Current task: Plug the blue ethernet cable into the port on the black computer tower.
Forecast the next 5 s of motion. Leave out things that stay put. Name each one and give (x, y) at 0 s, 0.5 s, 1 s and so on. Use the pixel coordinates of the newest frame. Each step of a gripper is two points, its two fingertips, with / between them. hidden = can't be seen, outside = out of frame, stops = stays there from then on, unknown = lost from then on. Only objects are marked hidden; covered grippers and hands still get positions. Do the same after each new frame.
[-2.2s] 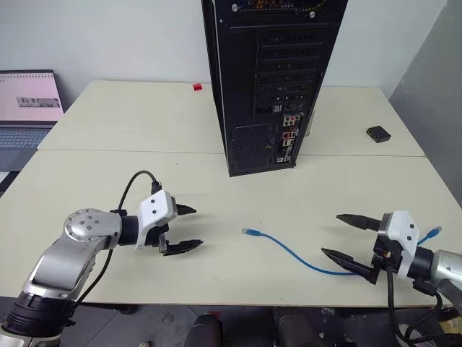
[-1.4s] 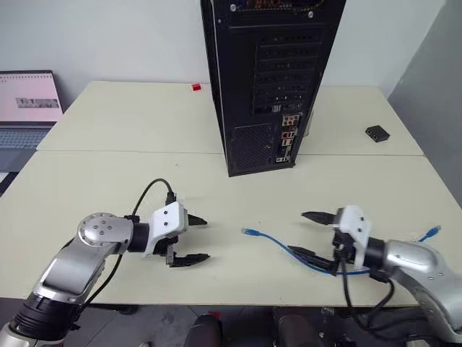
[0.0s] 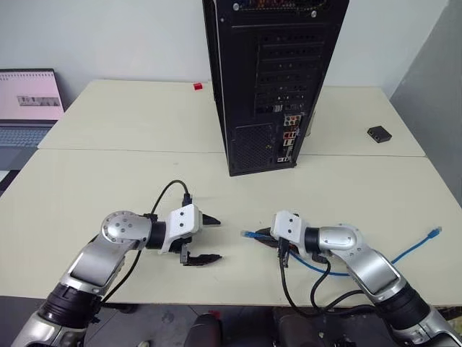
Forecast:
blue ethernet cable: (342, 259) (331, 258) (327, 256) (327, 258) (329, 254) (332, 249) (334, 243) (334, 243) (334, 243) (335, 239) (341, 224)
left gripper: (221, 223)/(222, 257) (231, 221)/(232, 248) (233, 227)/(234, 238) (235, 235)/(235, 241) (239, 225)/(238, 233) (245, 212)/(242, 221) (250, 198)/(246, 208) (250, 198)/(246, 208) (246, 194)/(246, 210) (240, 186)/(247, 209) (239, 178)/(255, 195)
right gripper: (255, 232)/(253, 238) (242, 232)/(241, 238) (238, 229)/(237, 235) (248, 223)/(247, 243) (252, 216)/(248, 236) (252, 208)/(247, 226) (253, 200)/(245, 215) (251, 203)/(250, 208) (252, 203)/(250, 208) (259, 193)/(257, 198) (286, 158)/(282, 162)

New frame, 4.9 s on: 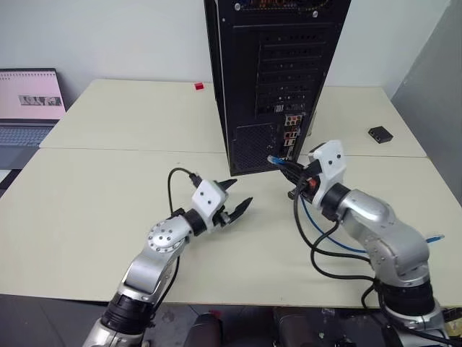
blue ethernet cable: (339, 226) (348, 220) (346, 216) (345, 215) stops
left gripper: (238, 179)/(253, 197) (243, 173)/(262, 187) (240, 171)/(260, 184) stops
right gripper: (282, 160)/(278, 164) (296, 150)/(292, 153) (293, 143)/(288, 145) (292, 143)/(287, 145) (292, 141)/(287, 143) (296, 141)/(291, 143) (293, 141)/(288, 144) stops

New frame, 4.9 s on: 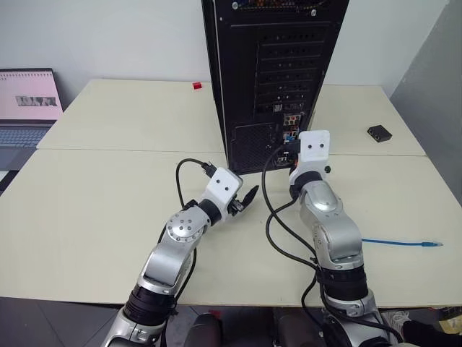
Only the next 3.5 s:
blue ethernet cable: (343, 213) (344, 213) (343, 212) (342, 211) (342, 210) (335, 207) (328, 205) (333, 208)
left gripper: (239, 173)/(258, 185) (239, 173)/(258, 186) (239, 174)/(258, 186) (239, 174)/(258, 187) (239, 174)/(258, 187) (238, 174)/(258, 187) (238, 174)/(257, 187) (225, 165)/(245, 179)
right gripper: (292, 140)/(287, 142) (293, 141)/(288, 143) (292, 140)/(287, 142) (292, 138)/(287, 140) (291, 137)/(286, 140) (284, 136)/(279, 138) (278, 135)/(272, 137) (292, 140)/(275, 143)

